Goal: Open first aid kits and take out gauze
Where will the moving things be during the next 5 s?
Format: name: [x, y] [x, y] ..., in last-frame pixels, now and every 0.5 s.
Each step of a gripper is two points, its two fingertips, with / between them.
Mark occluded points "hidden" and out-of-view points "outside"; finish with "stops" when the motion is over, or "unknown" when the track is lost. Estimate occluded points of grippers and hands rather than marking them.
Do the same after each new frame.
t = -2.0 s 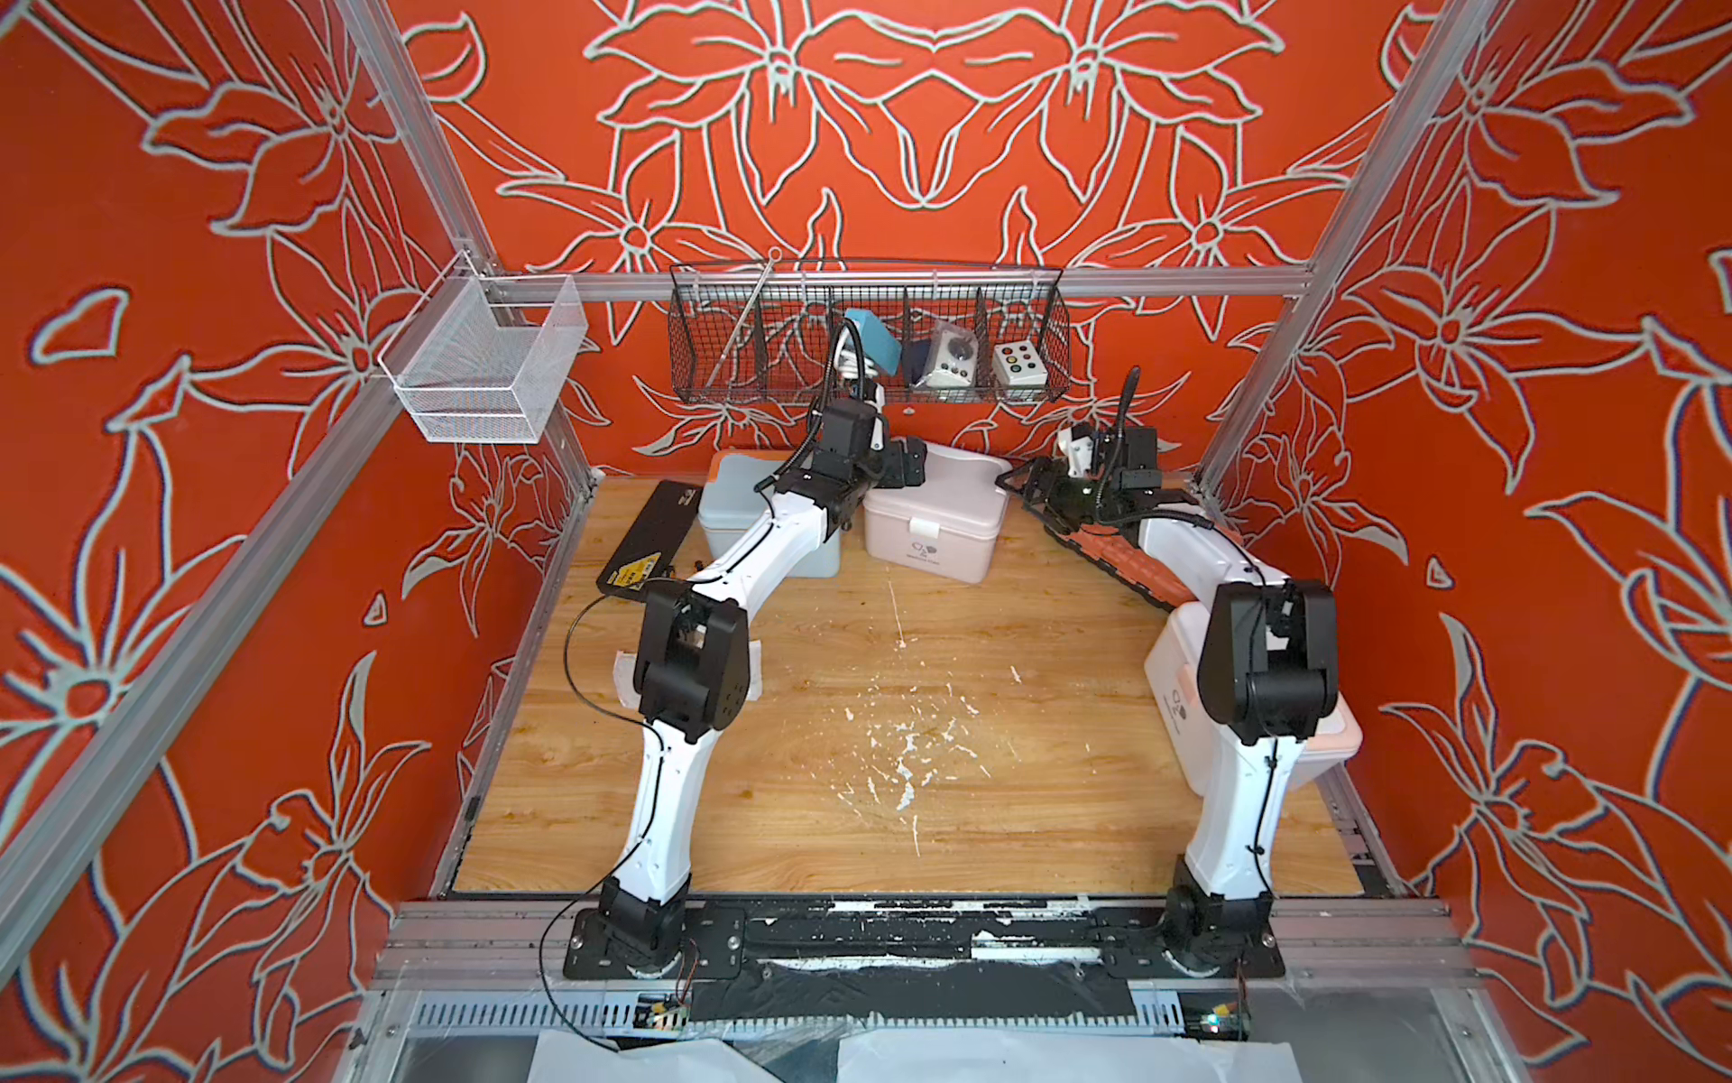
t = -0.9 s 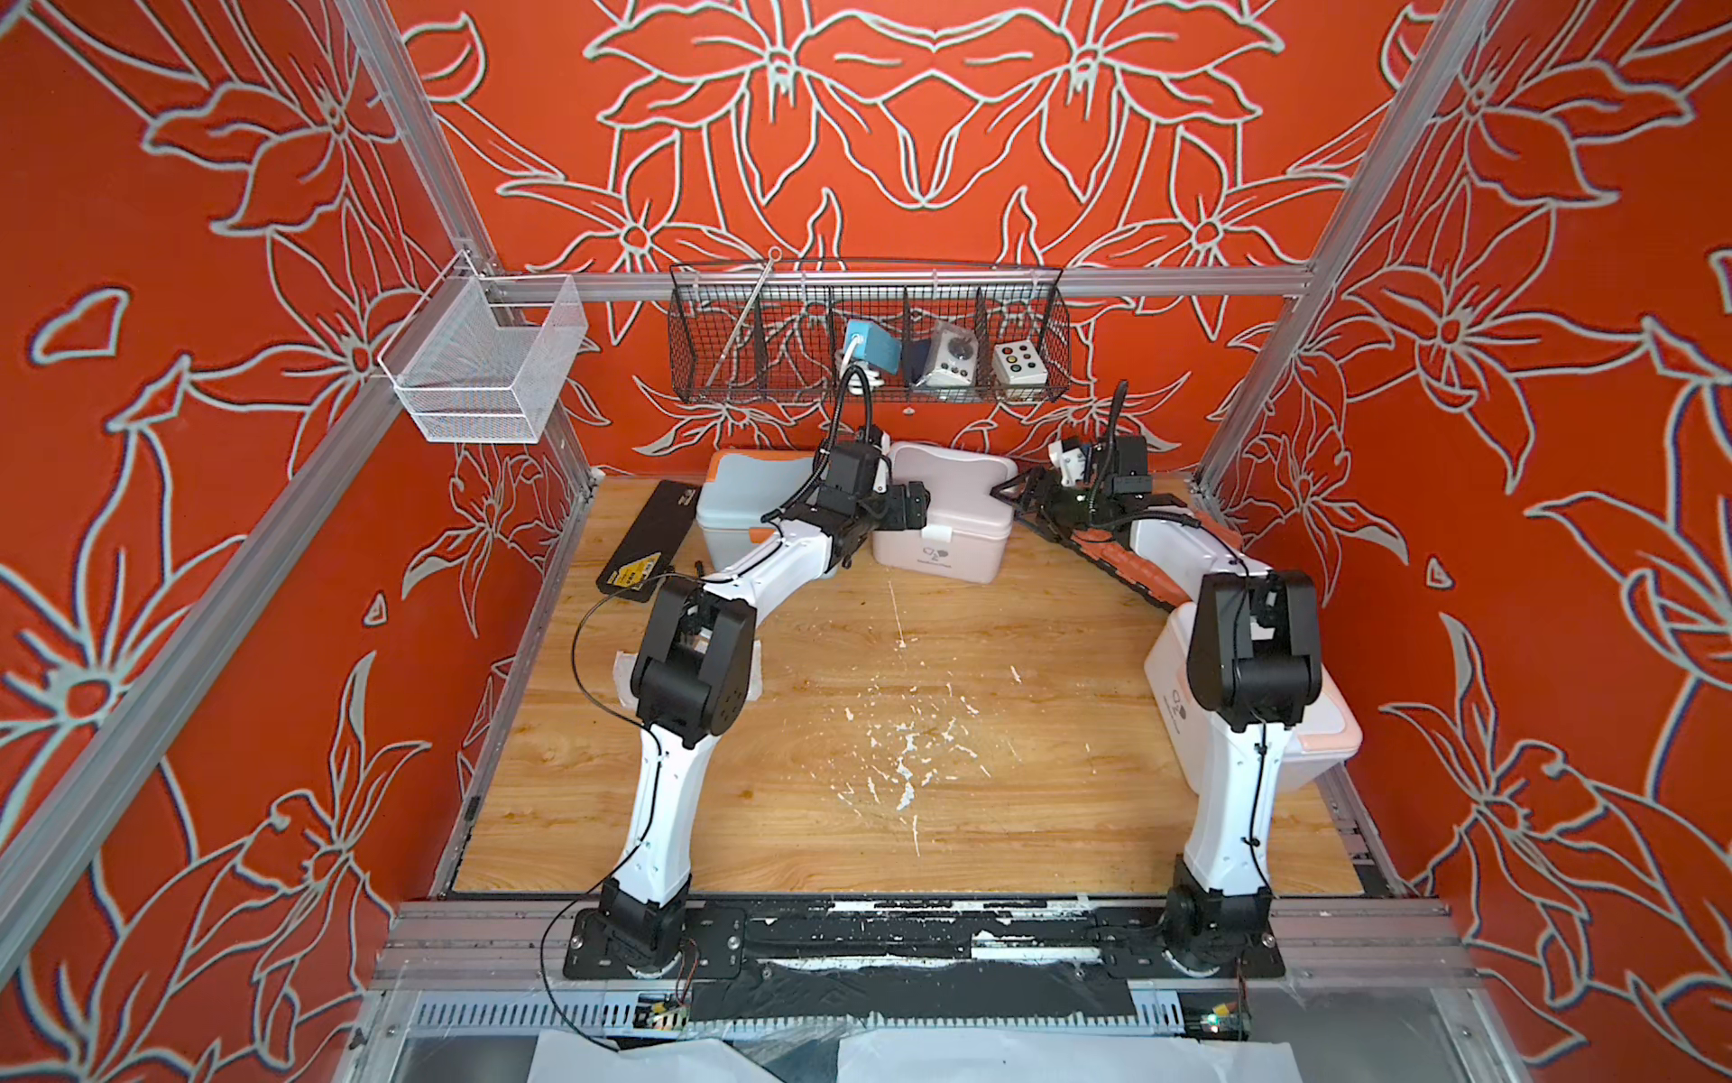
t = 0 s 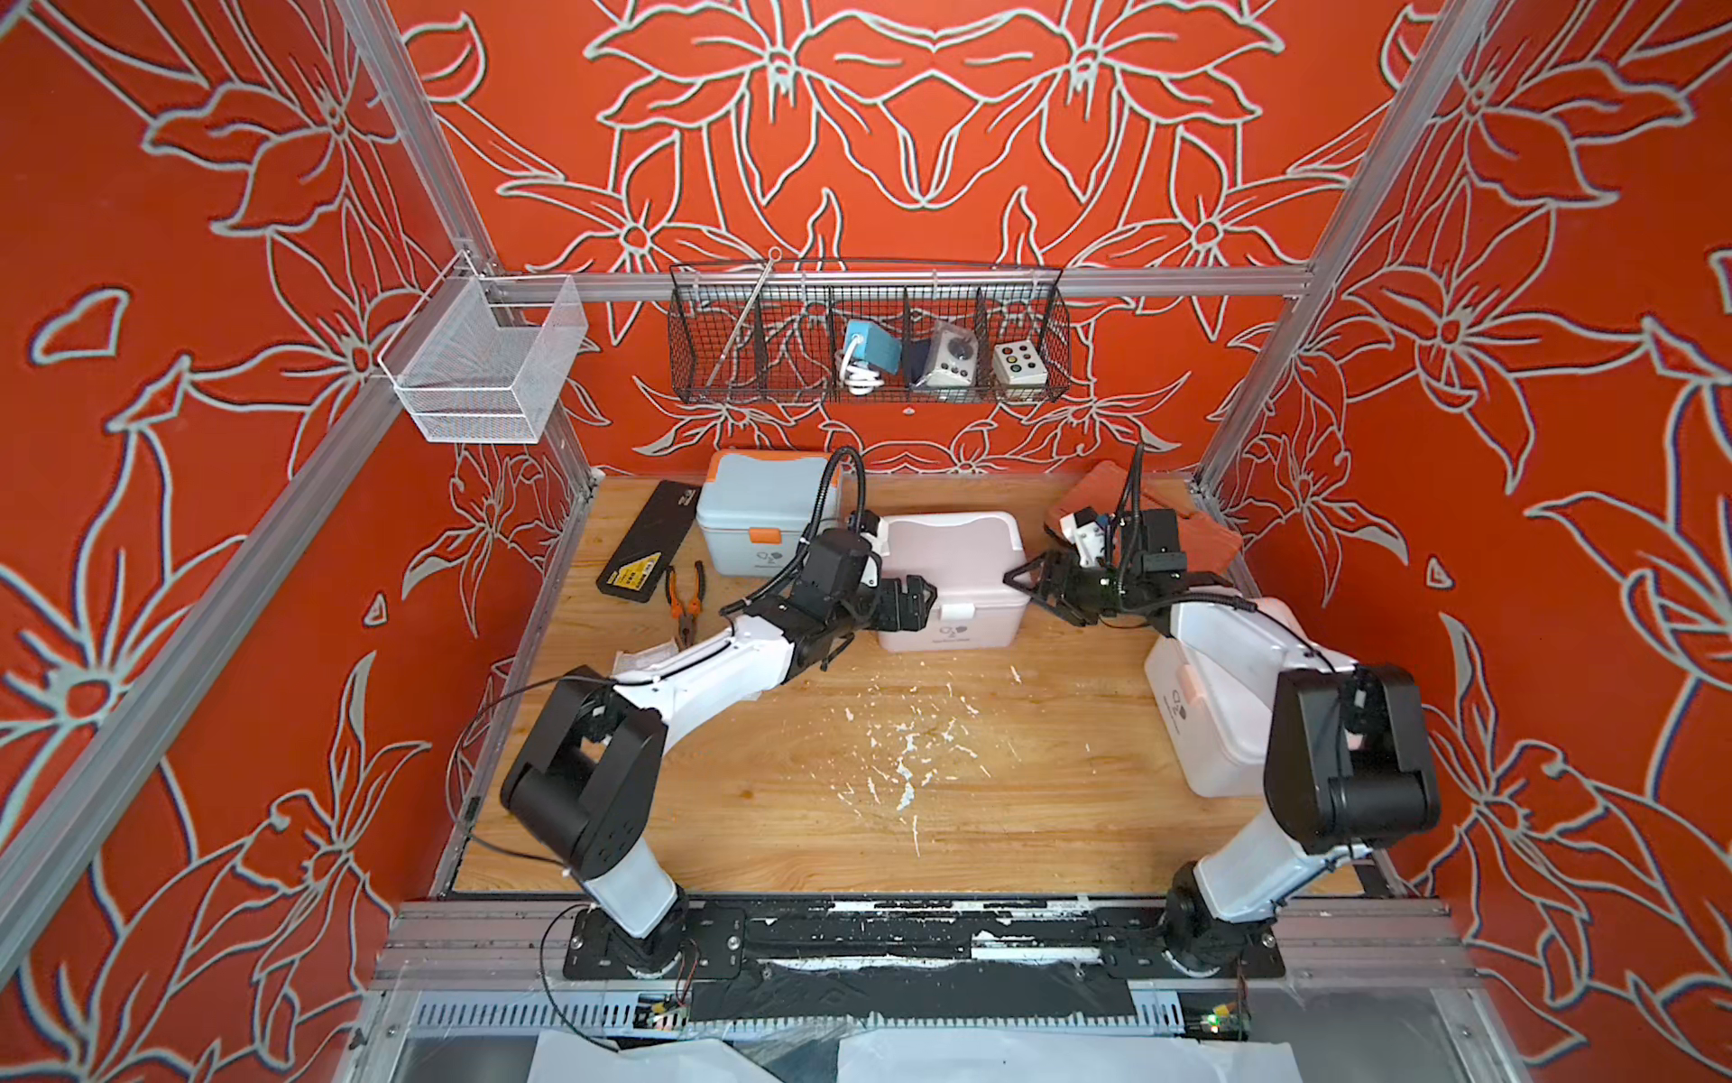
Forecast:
pink first aid kit with hinged lid: [950, 579] [952, 583] [948, 586] [940, 588] [932, 590] [920, 602] [907, 617] [906, 641] [930, 681] [951, 707] [953, 707]
robot's left gripper: [880, 590]/[936, 592] [844, 602]/[900, 597] [838, 644]/[889, 635] [809, 652]/[858, 639] [828, 658]/[871, 643] [817, 655]/[859, 635] [812, 653]/[854, 633] [834, 634]/[872, 613] [876, 685]/[915, 673] [851, 707]/[885, 692] [848, 712]/[877, 692]
robot's right gripper: [1004, 579]/[1027, 597] [1010, 532]/[1044, 553] [988, 528]/[1008, 544] [997, 611]/[1025, 619] [974, 502]/[1002, 513] [969, 561]/[987, 568] [975, 589]/[1006, 592] [912, 600]/[945, 597] [953, 684]/[992, 681] [989, 669]/[1048, 663] [936, 680]/[995, 656]

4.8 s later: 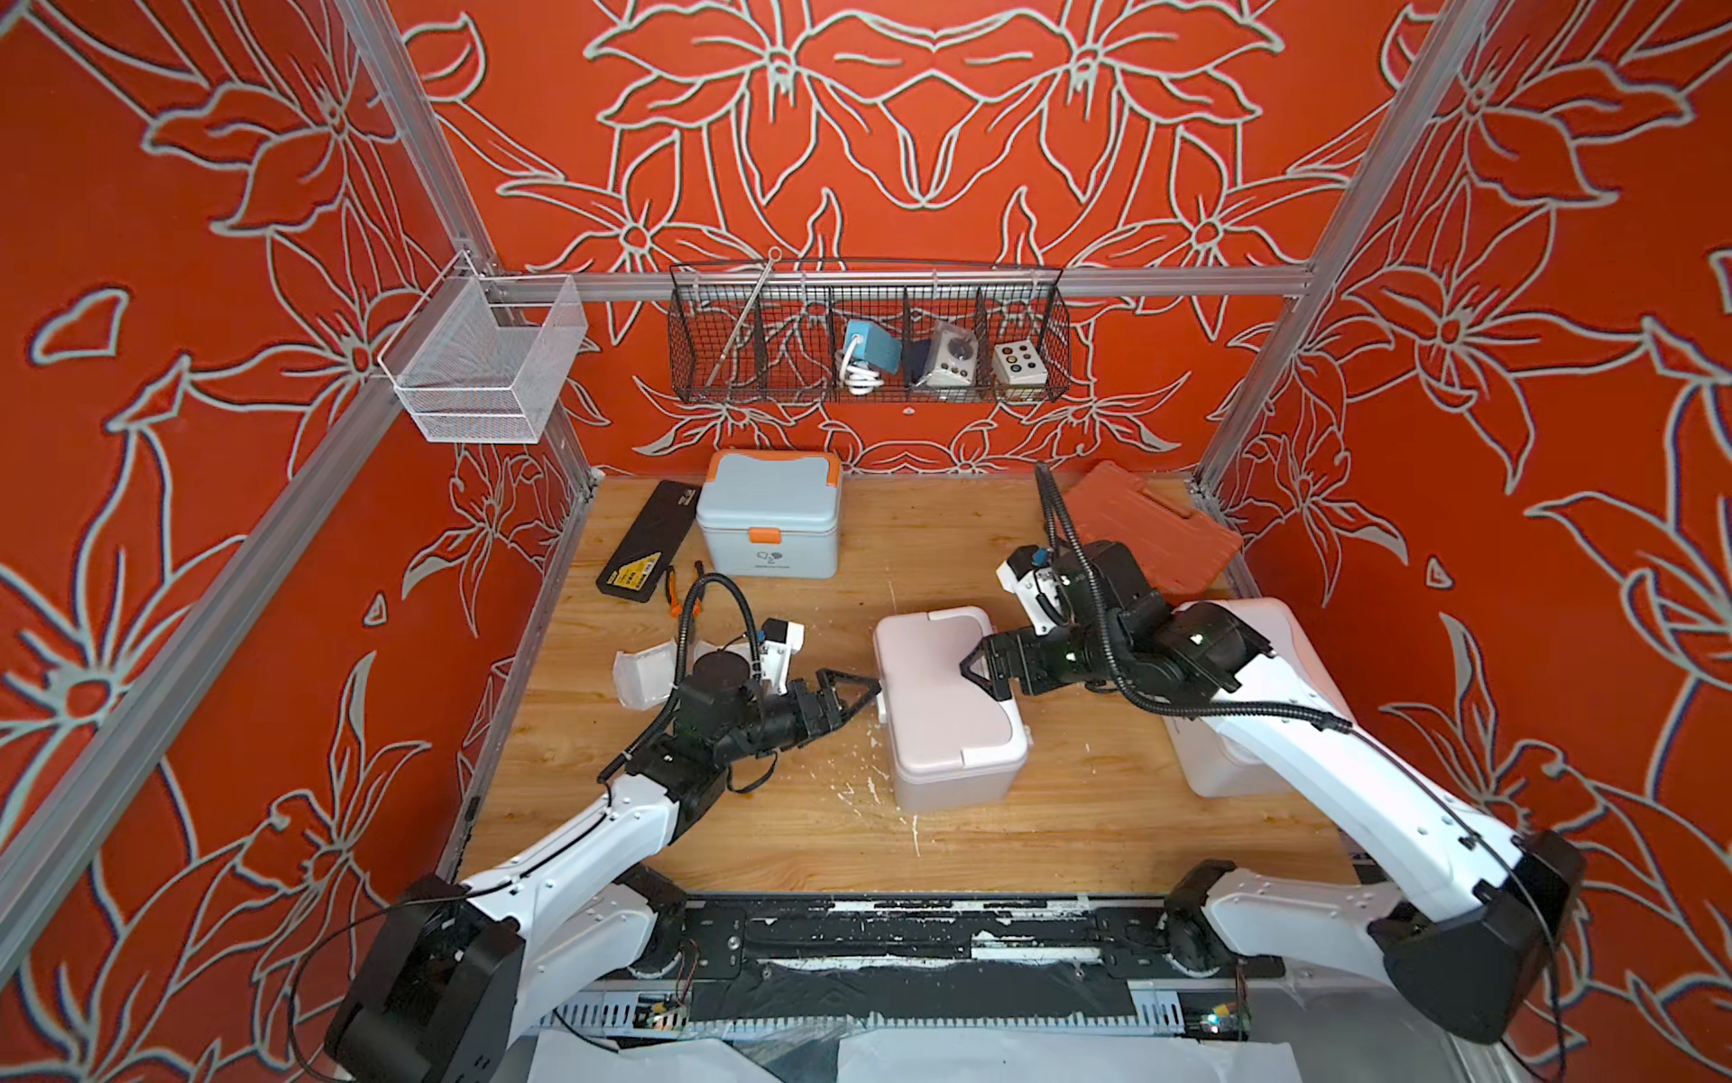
robot's left gripper: [847, 705]/[878, 687] [868, 718]/[890, 696] [896, 715]/[908, 698] [893, 721]/[902, 700] [873, 702]/[881, 688] [893, 719]/[898, 698] [898, 718]/[899, 694] [888, 720]/[890, 695] [872, 712]/[880, 696] [855, 683]/[890, 676] [841, 710]/[887, 707]
robot's right gripper: [961, 669]/[1018, 654] [924, 694]/[961, 672] [930, 692]/[951, 681] [926, 684]/[947, 673] [921, 676]/[942, 666] [918, 675]/[937, 667] [914, 678]/[932, 670] stops

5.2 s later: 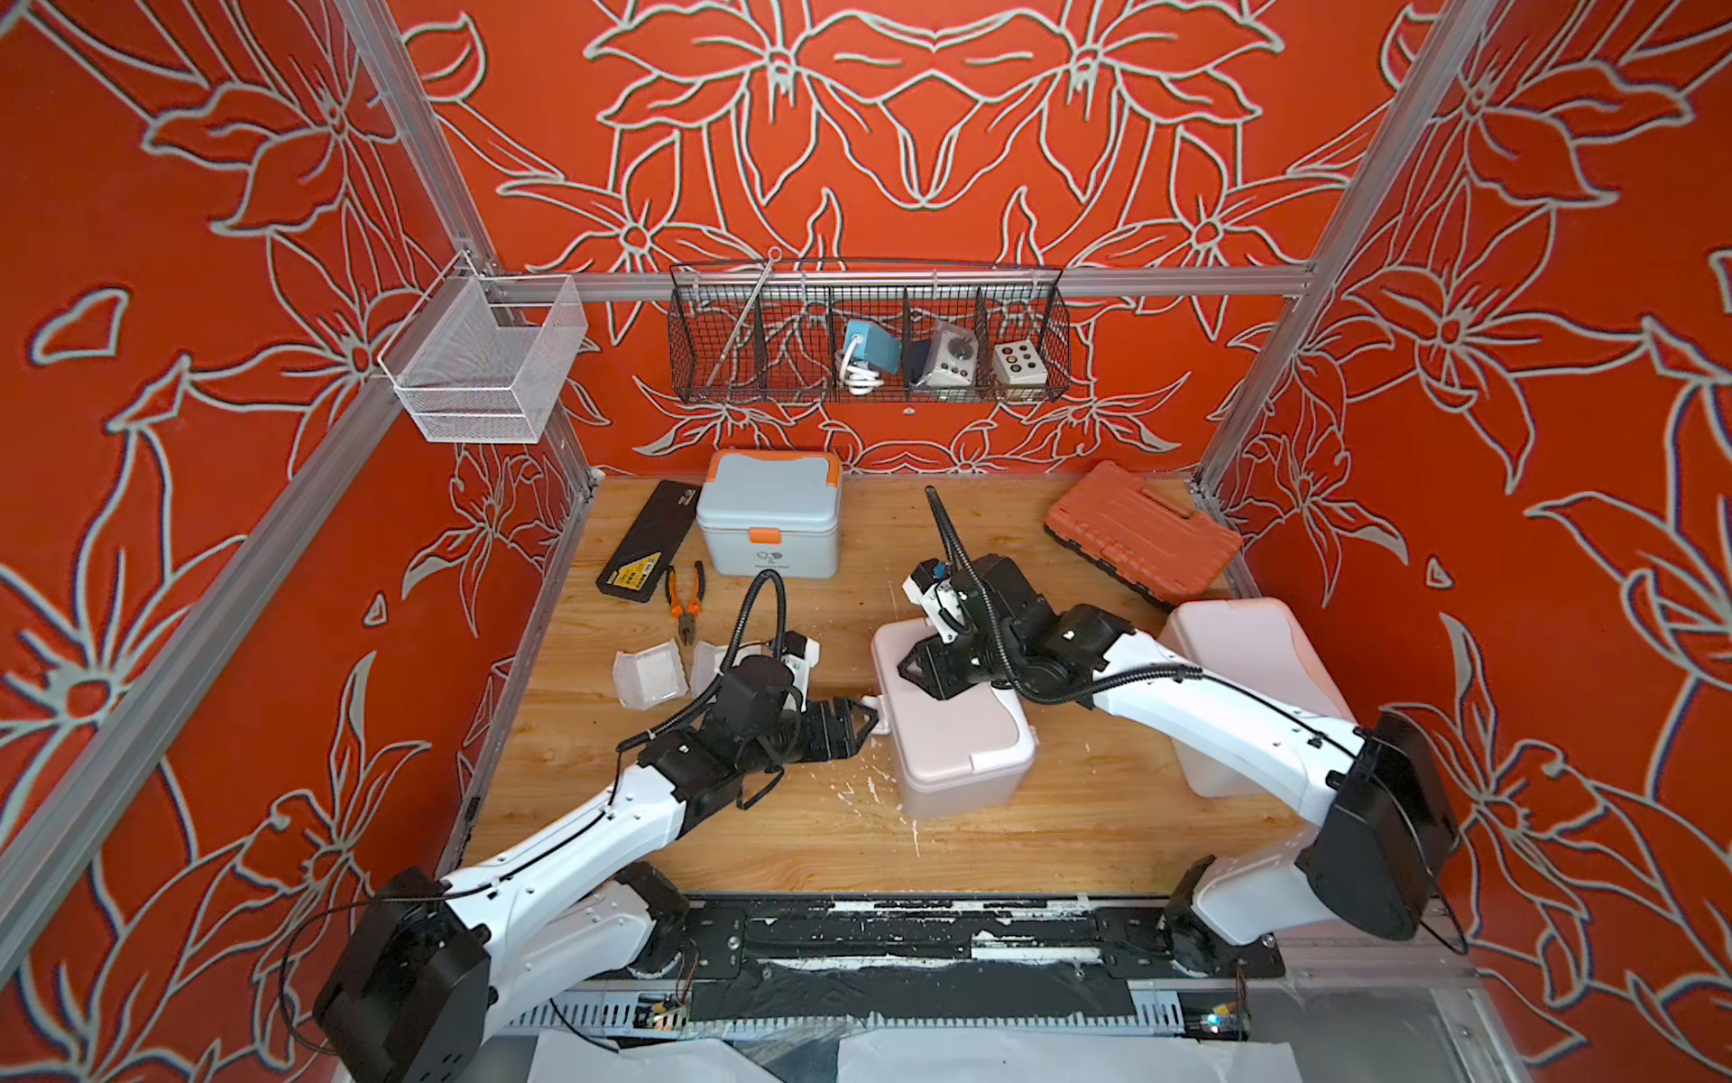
pink first aid kit with hinged lid: [953, 715] [953, 715] [953, 712] [955, 709] [953, 703] [935, 688] [935, 681] [934, 677] [938, 674] [946, 674] [953, 674]
robot's left gripper: [830, 721]/[875, 716] [830, 722]/[869, 714] [877, 713]/[907, 698] [888, 709]/[917, 691] [892, 696]/[920, 675] [871, 666]/[899, 642] [878, 658]/[905, 635] [893, 649]/[918, 627] [933, 629]/[957, 612] [1001, 627]/[1031, 616] [1048, 644]/[1091, 640]
robot's right gripper: [905, 678]/[921, 671] [911, 678]/[935, 668] [983, 695]/[1024, 684] [982, 707]/[1018, 699] [978, 697]/[1012, 690] [956, 668]/[988, 667] [952, 674]/[997, 670] [962, 674]/[1012, 669] [984, 658]/[1034, 653] [1056, 640]/[1112, 643] [1102, 642]/[1165, 651]

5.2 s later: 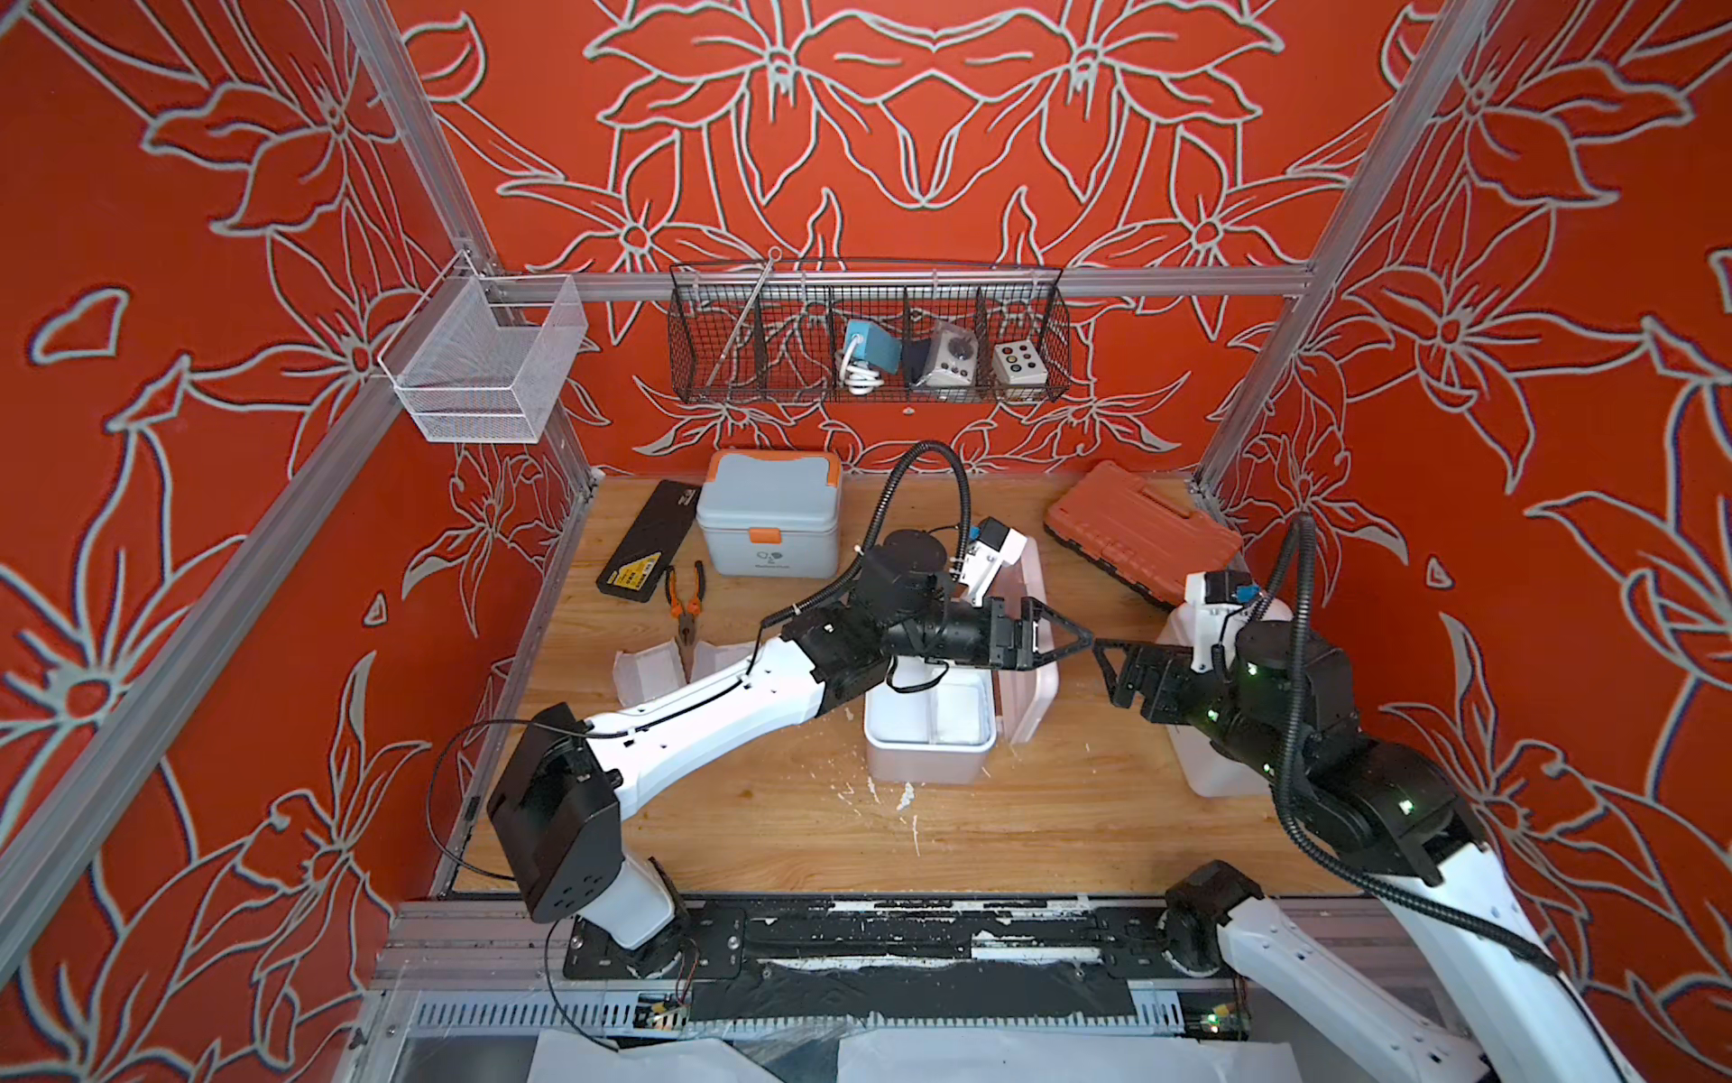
pink first aid kit with hinged lid: [955, 674] [956, 674] [957, 674] [961, 674] [969, 675] [985, 677] stops
white gauze packet: hidden hidden hidden [939, 634] [939, 634] [939, 634] [939, 634] [939, 634] [942, 630] [915, 604] [796, 644]
robot's left gripper: [1047, 643]/[1091, 641] [1039, 646]/[1085, 651] [940, 634]/[989, 642] [860, 658]/[919, 661] [836, 686]/[897, 687] [833, 688]/[893, 689] [856, 631]/[904, 633] [896, 631]/[925, 632] [919, 639]/[924, 639] [893, 611]/[896, 611] [780, 654]/[782, 653]
robot's right gripper: [1095, 642]/[1162, 650] [1073, 635]/[1136, 641] [1054, 640]/[1114, 641] [1043, 636]/[1101, 633] [1053, 646]/[1114, 648] [1104, 662]/[1177, 666] [1058, 647]/[1115, 643] [1031, 662]/[1080, 657] stops

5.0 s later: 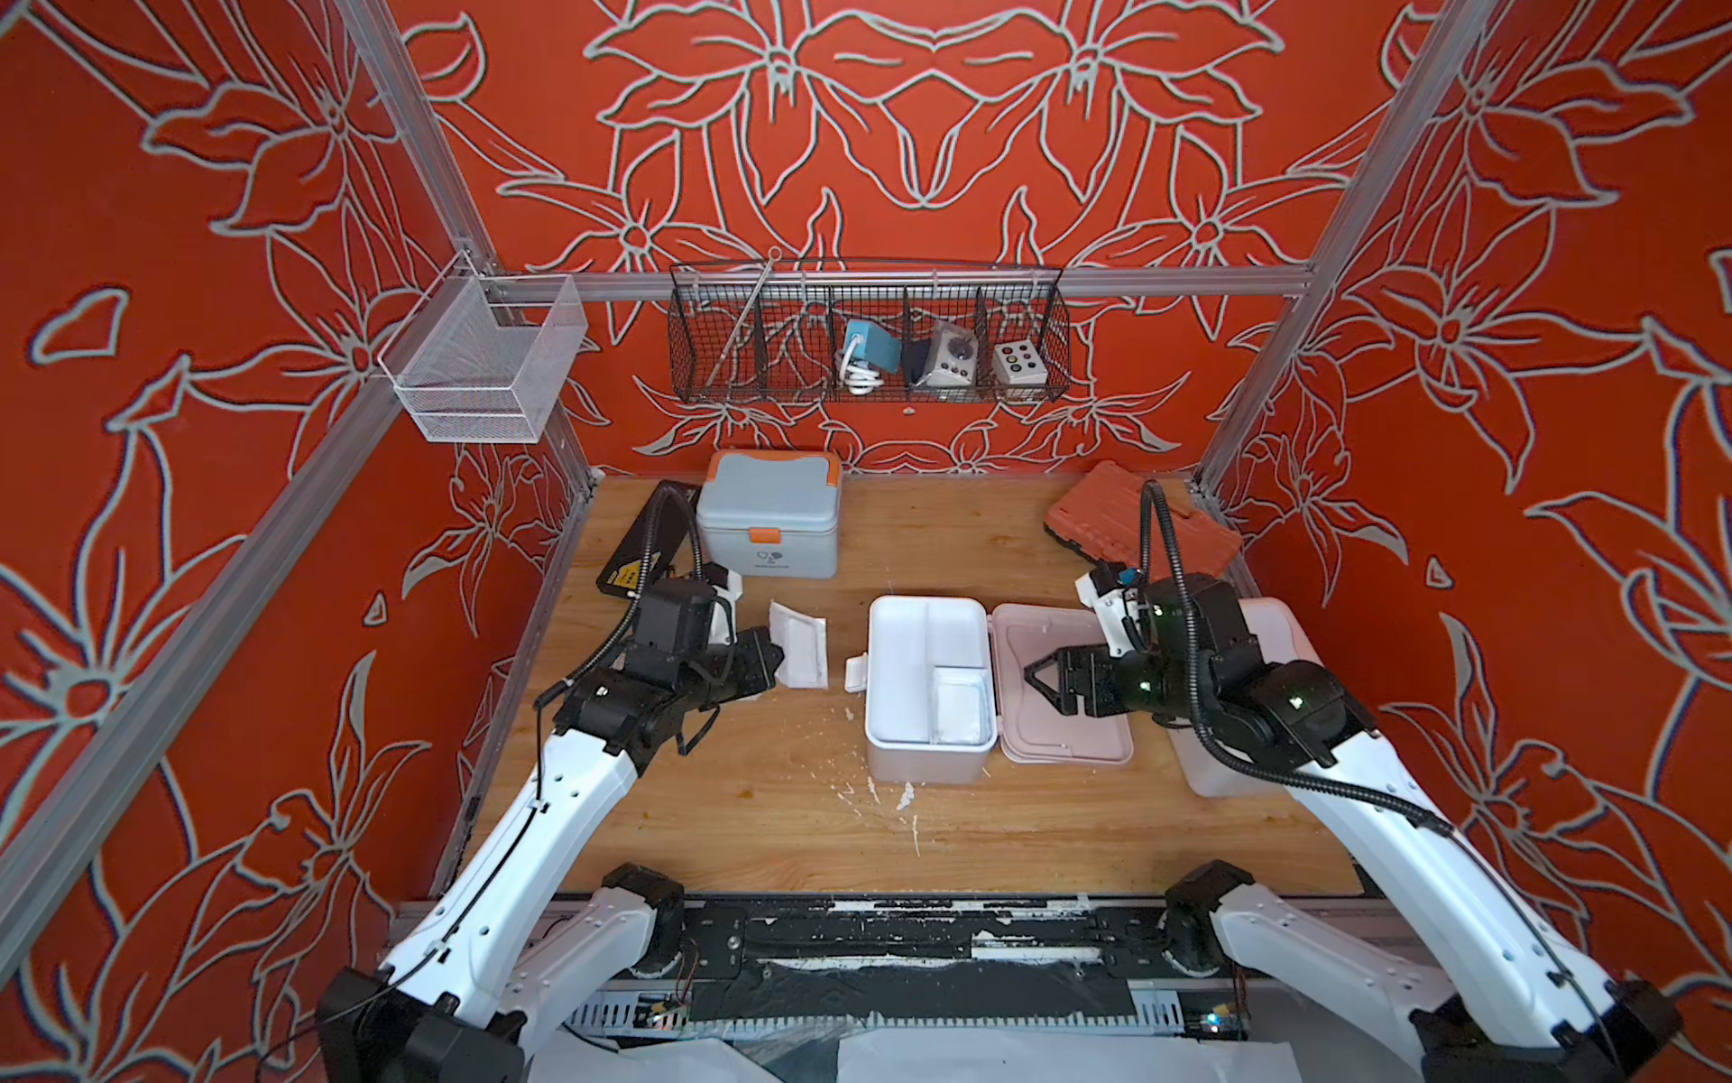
white gauze packet: [796, 644] [747, 703] [737, 735] [747, 753] [739, 742] stops
white gauze packet: [955, 704] [955, 704] [955, 704] [955, 704] [955, 704] [955, 704] [955, 704] [955, 704] [954, 704] [951, 701] [916, 684]
robot's left gripper: [779, 654]/[782, 653] [729, 715]/[732, 713] [721, 733]/[724, 732] [712, 762]/[715, 760] [705, 752]/[710, 749] [677, 724]/[722, 700] [783, 671]/[848, 661] [885, 706]/[924, 706] [910, 716]/[937, 717] [930, 710]/[933, 710] [930, 689]/[933, 689]

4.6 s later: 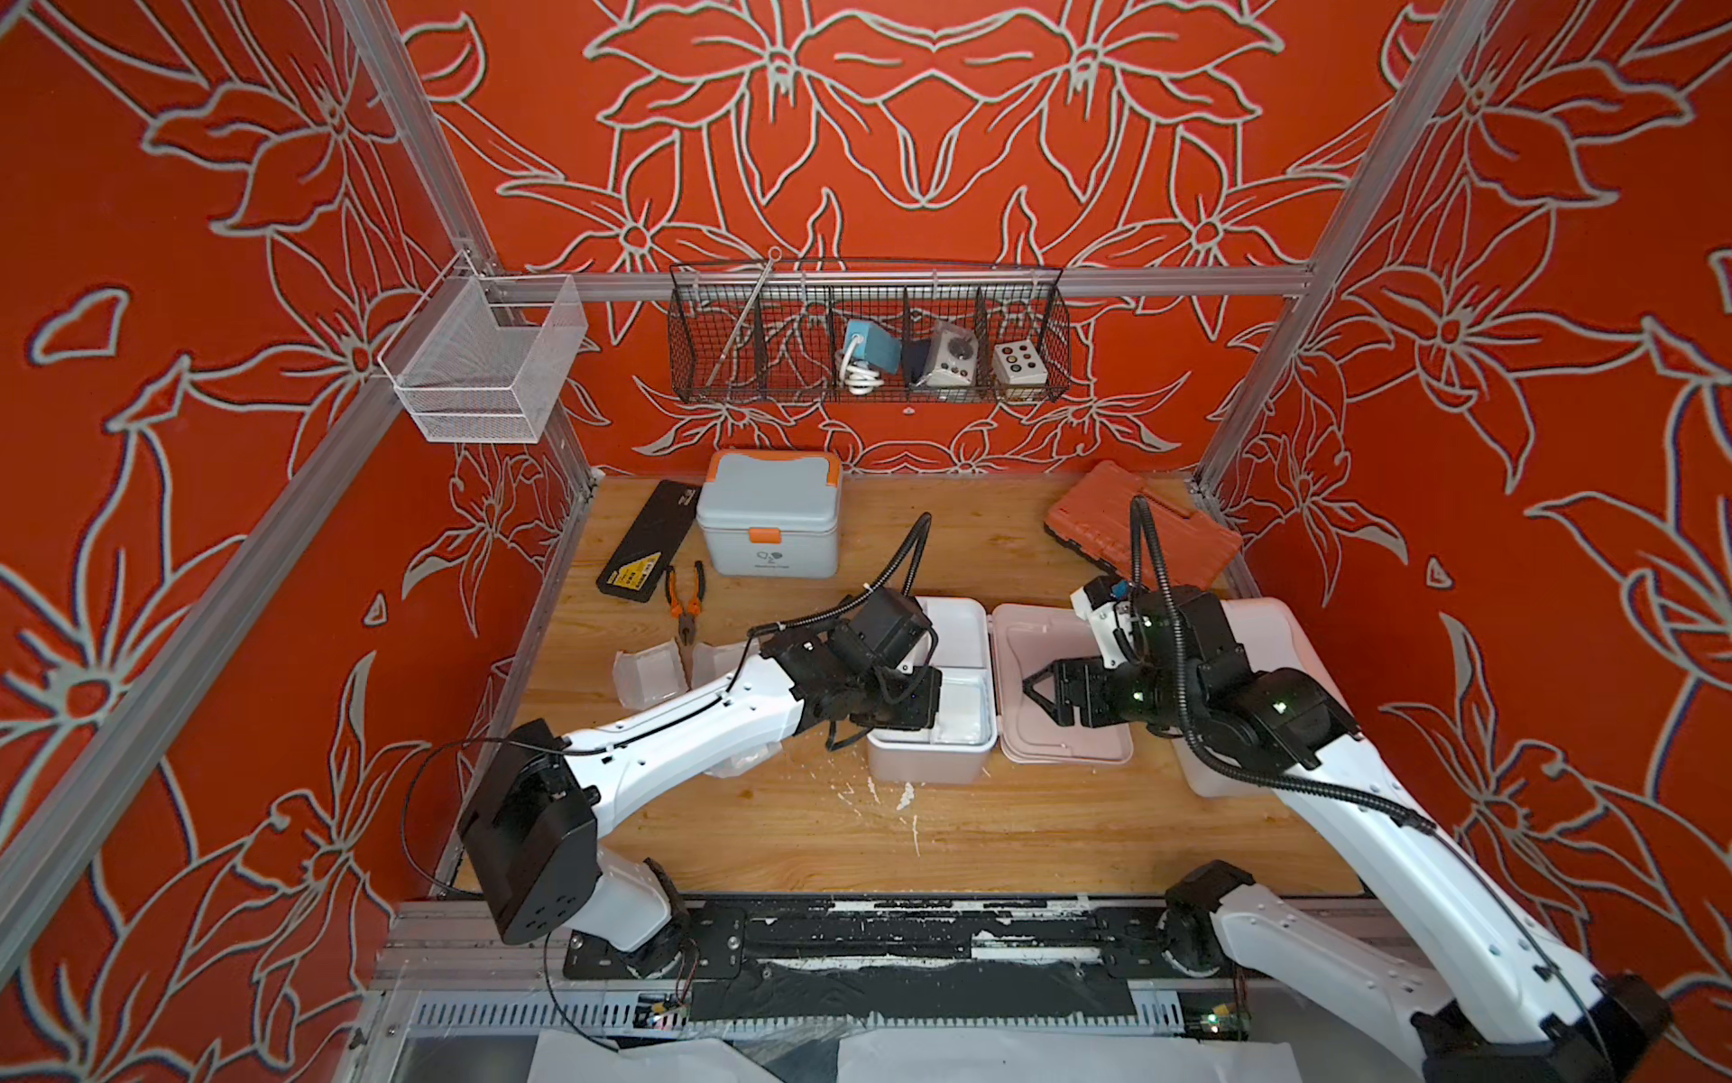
white gauze packet: [950, 699] [908, 680] [837, 673] [730, 705] [688, 727] [662, 743] [659, 753] [658, 758] [658, 758] hidden hidden
robot's left gripper: [931, 708]/[934, 708] [925, 679]/[928, 679] [815, 652]/[818, 651] [701, 696]/[703, 694] [653, 704]/[655, 702] [644, 735]/[647, 733] [623, 753]/[655, 728] [642, 726]/[705, 686] [781, 657]/[850, 649] [812, 643]/[872, 645] [813, 648]/[872, 650]
robot's right gripper: [1025, 685]/[1073, 680] [1025, 685]/[1073, 680] [1023, 685]/[1070, 679] [1021, 686]/[1069, 681] [1019, 688]/[1066, 682] [1018, 695]/[1065, 690] [1020, 696]/[1066, 691] [1020, 696]/[1066, 691] [1019, 697]/[1069, 690] [1018, 697]/[1069, 691] [990, 695]/[1040, 683]

